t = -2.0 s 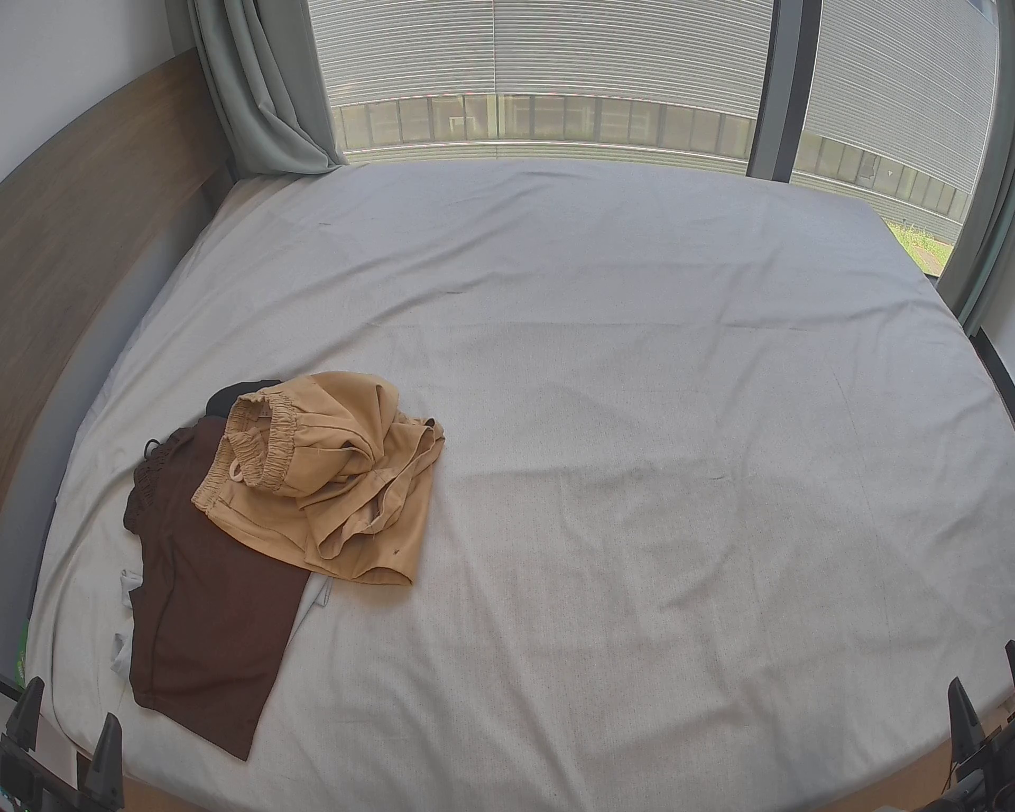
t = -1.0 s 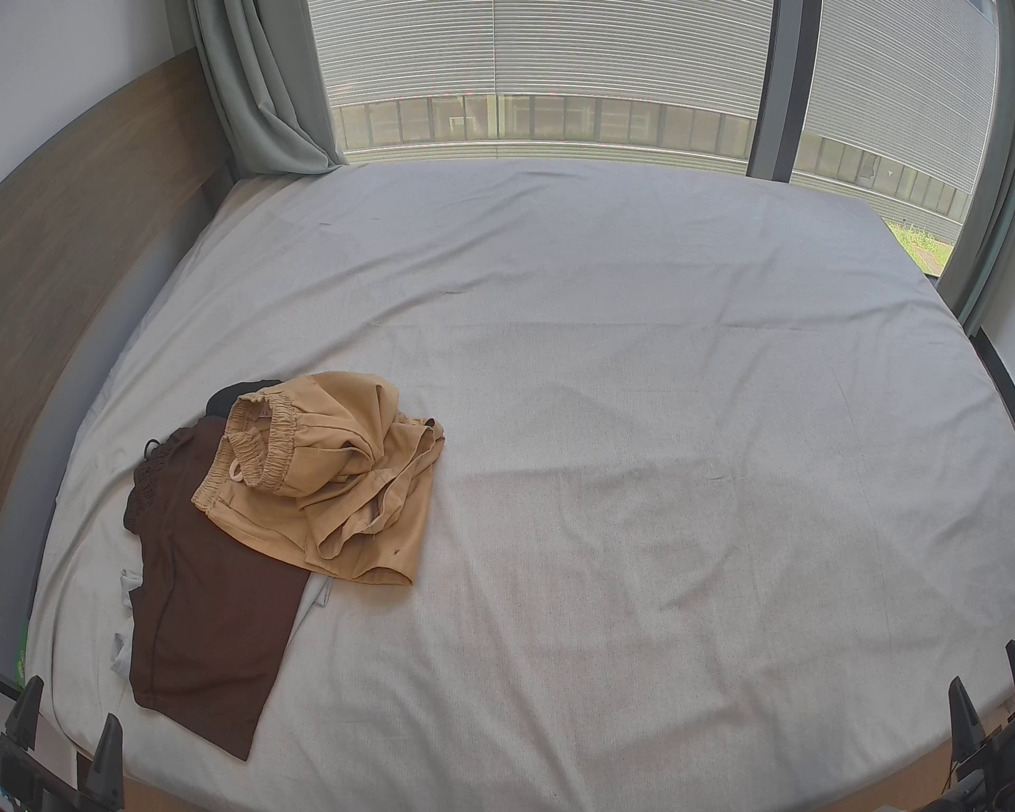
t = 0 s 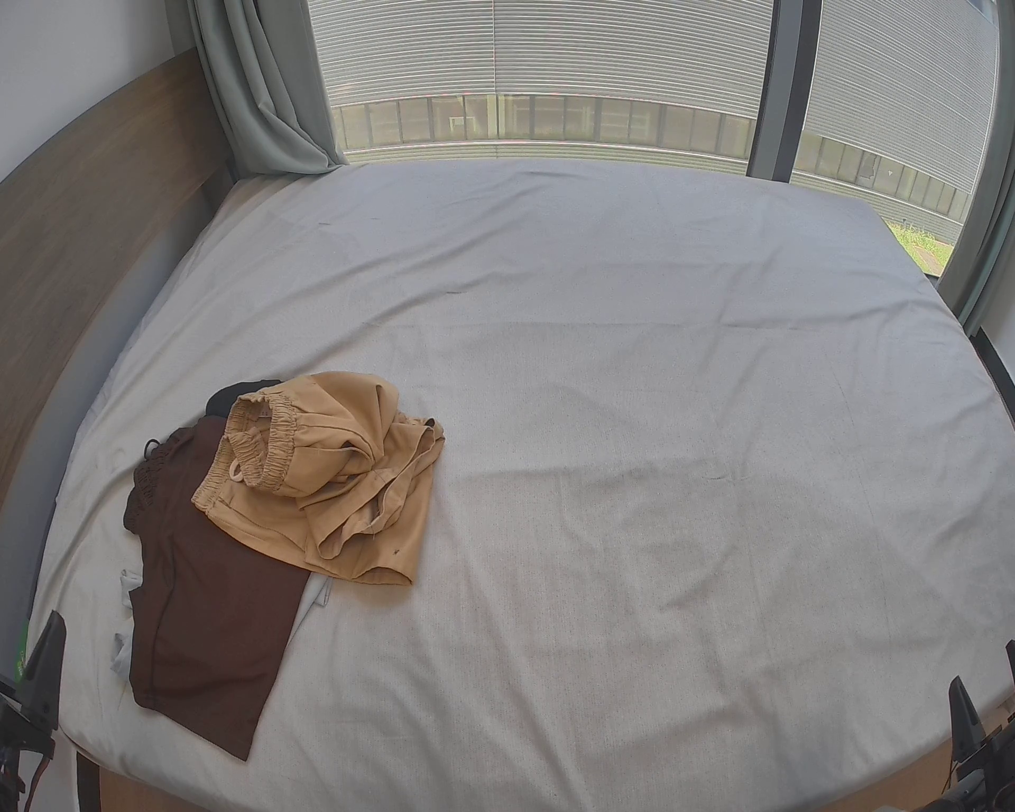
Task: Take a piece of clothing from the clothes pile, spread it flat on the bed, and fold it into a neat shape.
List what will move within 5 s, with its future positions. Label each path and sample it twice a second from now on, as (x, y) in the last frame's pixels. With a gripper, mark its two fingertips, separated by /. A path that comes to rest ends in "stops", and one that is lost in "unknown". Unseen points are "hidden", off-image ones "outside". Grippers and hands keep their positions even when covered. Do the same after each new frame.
robot's left gripper: outside/(59, 616) (48, 580)/(104, 611) (101, 566)/(152, 594) (135, 528)/(183, 539) (159, 500)/(209, 500) (189, 476)/(240, 468) (215, 458)/(265, 448) (230, 453)/(278, 442) (249, 442)/(297, 436) (271, 444)/(314, 439) (289, 448)/(327, 445)

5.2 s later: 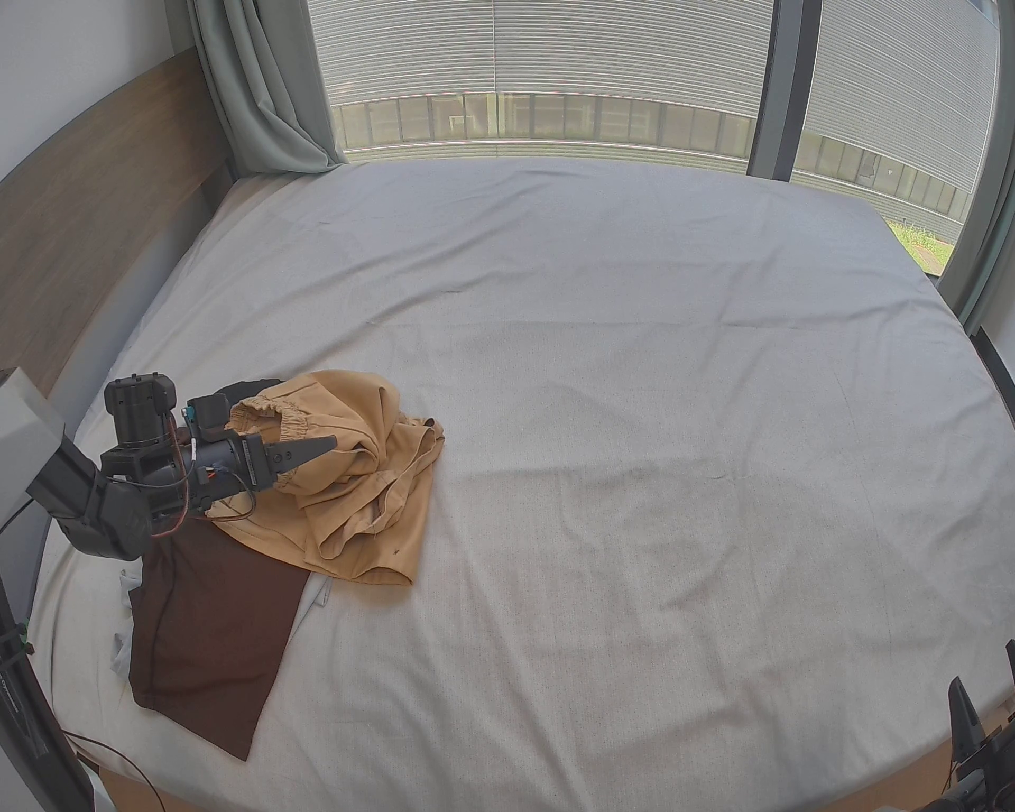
tan drawstring shorts: (328, 476) (331, 476) (331, 475) (332, 474) (333, 473) (335, 473) (339, 474) (345, 476) (350, 477) (360, 478) (382, 481)
robot's left gripper: (297, 446)/(336, 444) (316, 445)/(357, 444) (317, 446)/(359, 445) (332, 450)/(334, 450) (315, 456)/(318, 456) (303, 463)/(305, 463) (295, 462)/(297, 462) (306, 463)/(308, 463) (321, 452)/(324, 451) (344, 428)/(347, 426) (386, 405)/(389, 401)

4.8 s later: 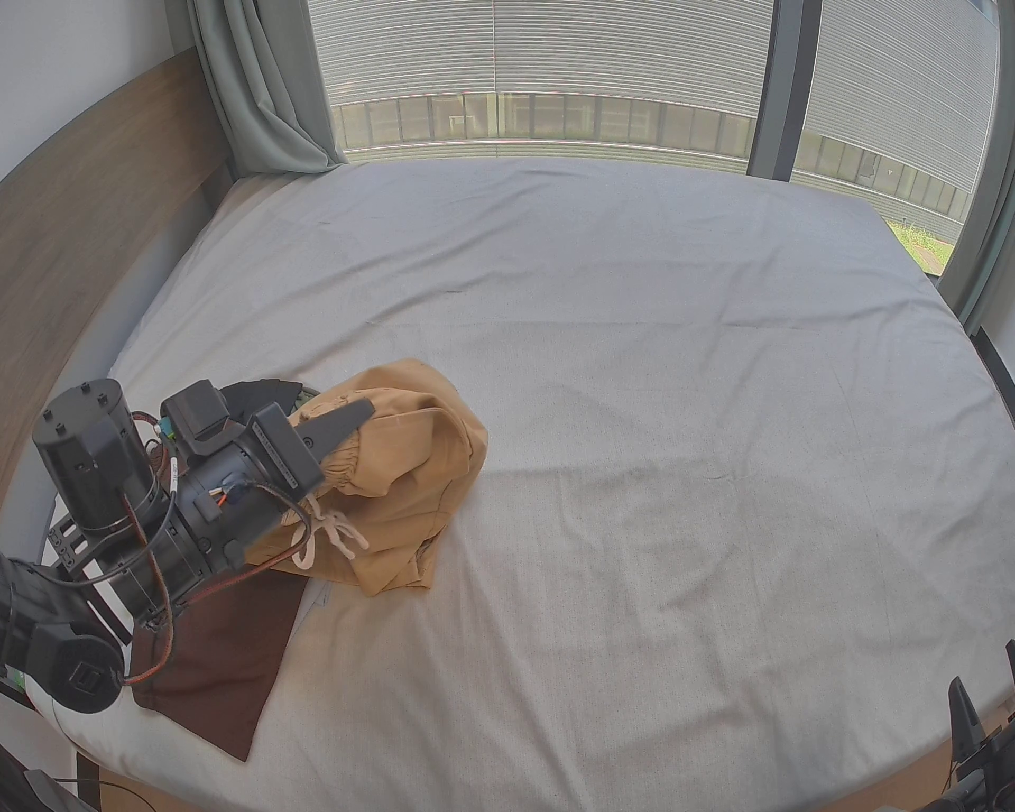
tan drawstring shorts: (370, 479) (400, 484) (459, 497) (519, 510) (579, 523) (585, 532) (590, 540) (587, 551) (556, 570) (545, 579) (541, 582)
robot's left gripper: (366, 412)/(369, 409) (413, 386)/(416, 382) (482, 386)/(486, 383) (583, 413)/(588, 410) (714, 407)/(719, 403) (860, 246)/(865, 239) (726, 258)/(730, 251) (562, 375)/(564, 371) (503, 430)/(506, 426) (443, 471)/(446, 469) (399, 483)/(402, 481)

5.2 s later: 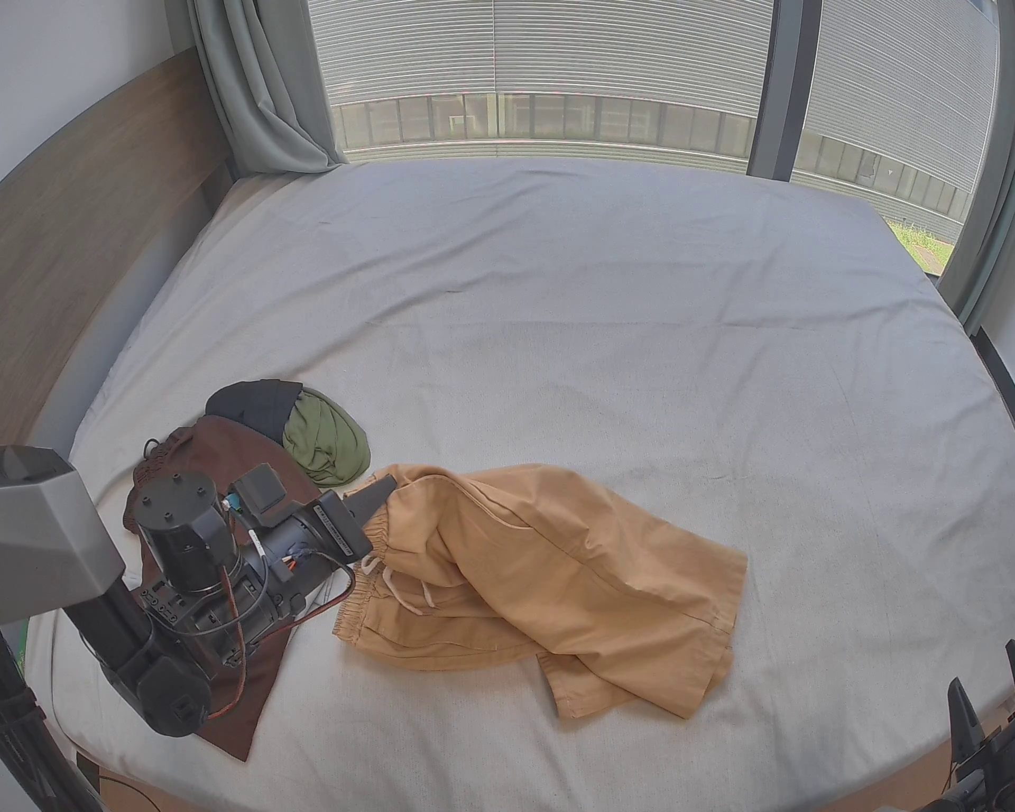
robot's left gripper: (388, 486)/(392, 485) (372, 503)/(375, 501) (368, 507)/(371, 506) (367, 506)/(370, 505) (362, 508)/(365, 507) (359, 509)/(363, 508) (366, 511)/(369, 511) (363, 505)/(366, 504) (359, 506)/(362, 505) (357, 513)/(360, 512) (354, 515)/(357, 514)
robot's right gripper: (956, 679)/(1009, 642) (955, 680)/(1009, 642) (954, 682)/(1009, 640) (1005, 595)/outside (966, 579)/(1011, 544) (910, 612)/(949, 566) (870, 610)/(901, 566) (820, 573)/(853, 534) (764, 593)/(798, 567) (736, 604)/(773, 591) (717, 617)/(755, 614)

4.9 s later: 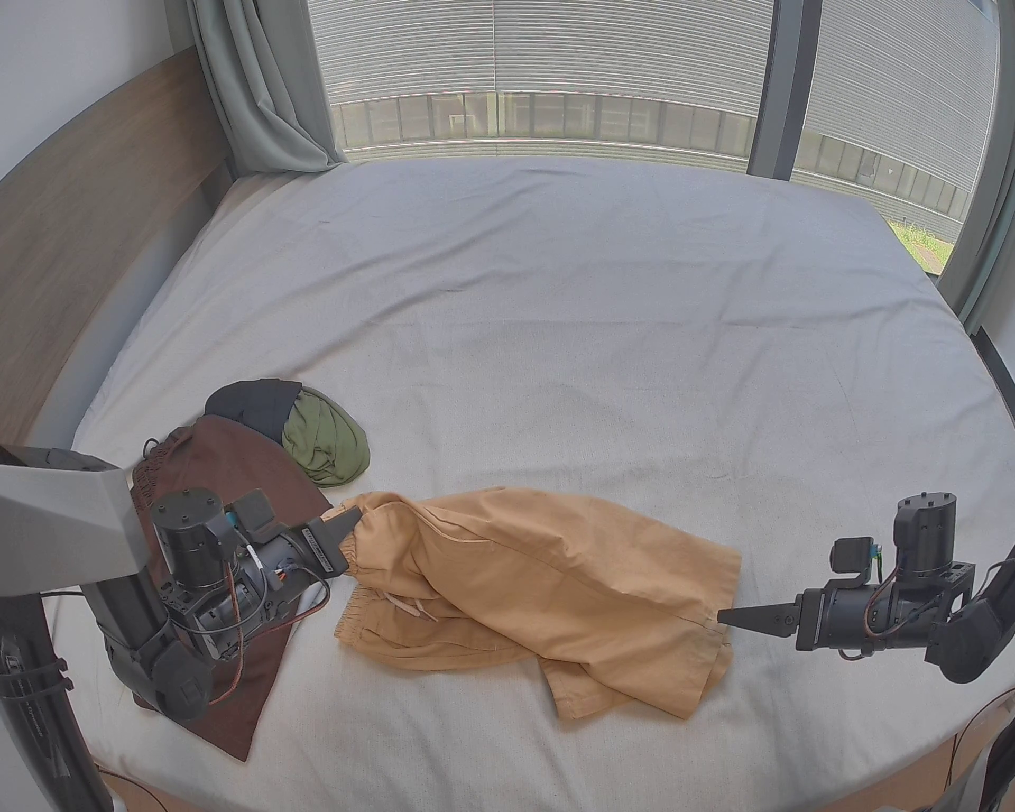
robot's left gripper: (355, 516)/(358, 514) (354, 516)/(357, 515) (353, 515)/(357, 514) (353, 515)/(357, 513) (354, 513)/(357, 512) (349, 506)/(352, 504) (338, 491)/(341, 490) stops
robot's right gripper: (720, 613)/(757, 609) (704, 614)/(741, 614) (680, 621)/(719, 623) (657, 633)/(697, 636) (664, 605)/(700, 607) (681, 607)/(685, 608) (704, 597)/(705, 597) (670, 601)/(695, 601) (641, 611)/(670, 610) (624, 606)/(657, 605) (645, 593)/(646, 593)

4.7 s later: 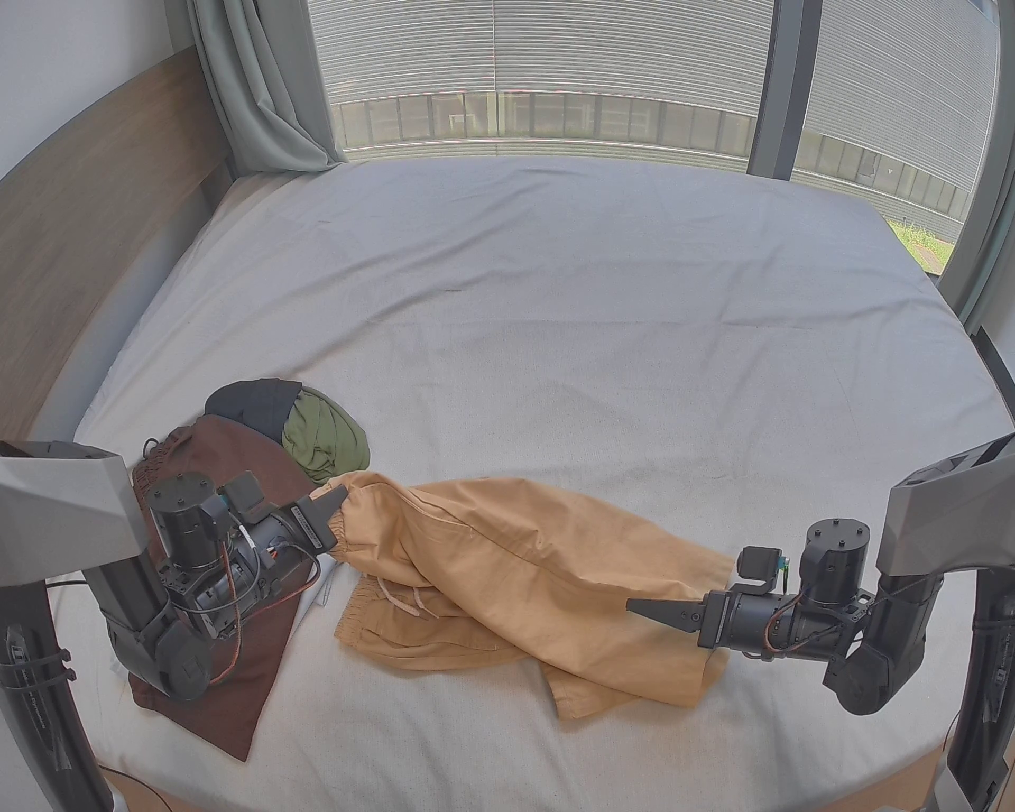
tan drawstring shorts: (530, 585) (528, 581) (523, 574) (519, 567) (519, 560) (517, 550) (514, 539) (517, 528) (520, 521) (523, 516) (525, 514)
robot's left gripper: (342, 494)/(345, 493) (346, 489)/(349, 488) (344, 469)/(347, 468) (341, 462)/(344, 461) (320, 470)/(322, 469) (305, 458)/(307, 457) (287, 447)/(289, 446) (295, 433)/(297, 433) (299, 428)/(301, 427) (298, 418)/(300, 418) (291, 415)/(293, 414)
robot's right gripper: (629, 600)/(657, 600) (646, 588)/(648, 588) (656, 562)/(658, 562) (663, 540)/(664, 539) (669, 505)/(670, 505) (676, 449)/(678, 449) (686, 425)/(687, 426) (704, 407)/(706, 408) (713, 395)/(715, 396) (725, 388)/(726, 389) (741, 382)/(742, 383)

